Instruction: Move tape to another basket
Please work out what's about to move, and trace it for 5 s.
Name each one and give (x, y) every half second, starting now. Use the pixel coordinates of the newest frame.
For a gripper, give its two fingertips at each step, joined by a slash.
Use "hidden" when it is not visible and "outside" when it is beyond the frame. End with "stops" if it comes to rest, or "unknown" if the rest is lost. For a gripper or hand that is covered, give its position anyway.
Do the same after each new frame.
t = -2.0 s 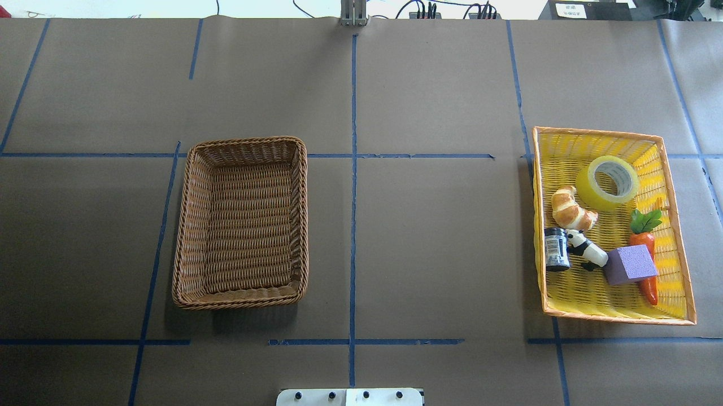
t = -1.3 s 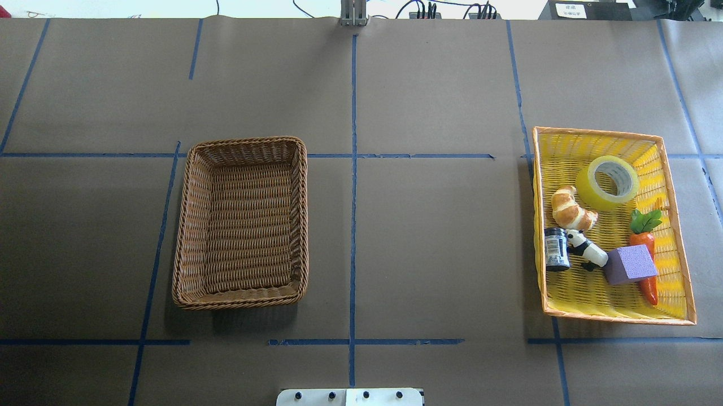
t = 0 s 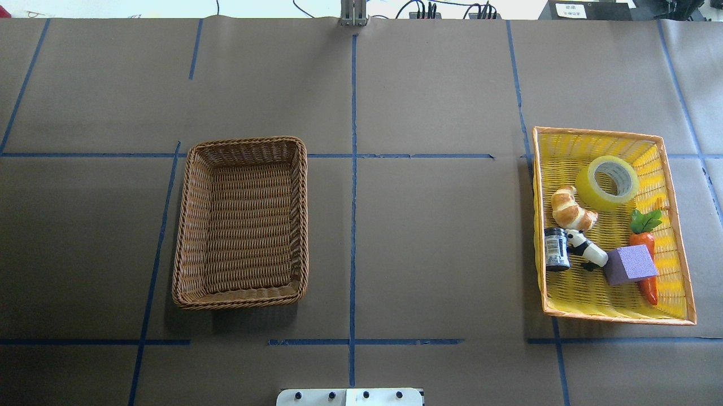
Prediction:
yellow tape roll: (607, 183) (607, 183) (607, 183) (607, 183) (607, 183) (607, 183) (607, 183) (607, 183) (607, 182) (608, 172) (599, 129)
robot's right gripper: outside outside (680, 142)/(720, 139) (635, 155)/(676, 153) (616, 162)/(656, 162) (612, 170)/(652, 170) (611, 181)/(650, 181) (609, 188)/(647, 188) (612, 190)/(635, 190) (624, 178)/(633, 178) (608, 136)/(617, 137)

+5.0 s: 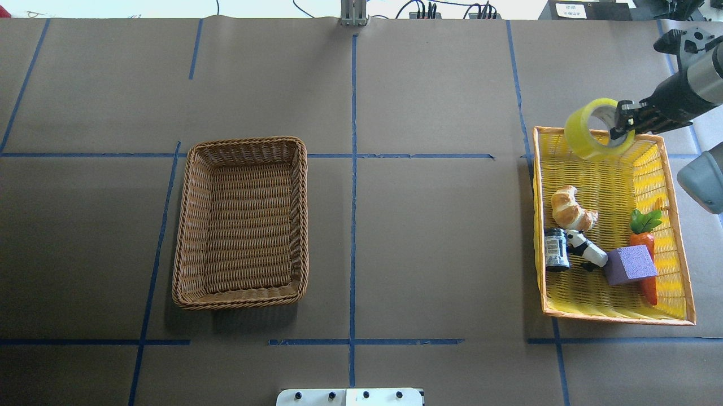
yellow tape roll: (599, 129) (506, 119) (460, 120) (423, 124) (389, 140) (355, 195) (326, 241) (310, 260) (302, 266) (290, 273) (289, 256)
robot's left gripper: outside outside outside (62, 169)/(93, 161) (155, 190)/(176, 166) (211, 209)/(211, 162) (256, 222)/(239, 160) (282, 238)/(264, 173) (295, 252)/(279, 187) (298, 253)/(282, 188) (304, 238)/(297, 205)
robot's right gripper: (608, 136)/(617, 137) (517, 128)/(526, 131) (462, 138)/(471, 144) (427, 144)/(434, 152) (399, 152)/(405, 162) (361, 214)/(366, 223) (332, 261)/(337, 269) (314, 279)/(320, 286) (308, 283)/(314, 291) (297, 291)/(302, 299) (294, 279)/(303, 294)

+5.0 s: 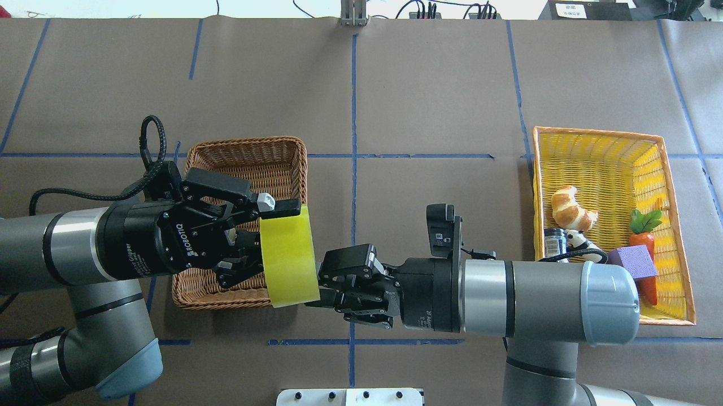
yellow tape roll: (289, 256) (276, 256) (256, 243) (253, 223) (251, 202) (239, 219) (233, 229) (234, 225) (239, 221) stops
robot's left gripper: (304, 238)/(297, 205) (297, 224)/(297, 224) (261, 208)/(261, 208) (261, 183)/(261, 183) (272, 177)/(272, 177) (265, 208)/(265, 207) (261, 231)/(262, 231) (258, 230)/(258, 230) (236, 213)/(257, 217) (166, 173)/(212, 184) (47, 140)/(92, 154)
robot's right gripper: (294, 279)/(303, 294) (296, 262)/(317, 301) (307, 259)/(331, 285) (353, 222)/(384, 236) (428, 165)/(467, 172) (499, 142)/(544, 141) (579, 133)/(626, 123) (653, 129)/(699, 115) (685, 138)/outside outside outside

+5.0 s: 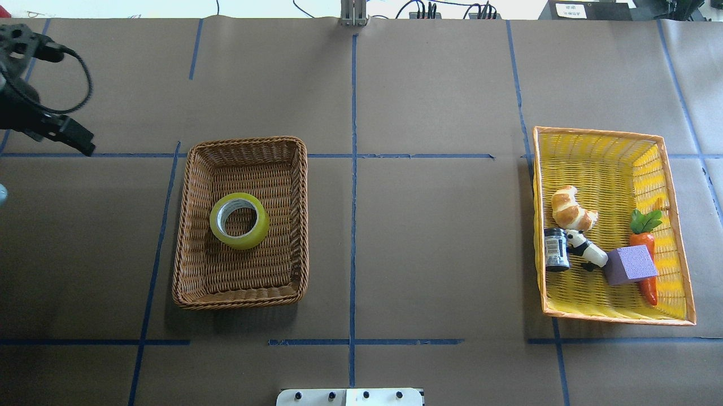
robot's left gripper: (47, 140)/(92, 154) outside outside outside outside outside stops

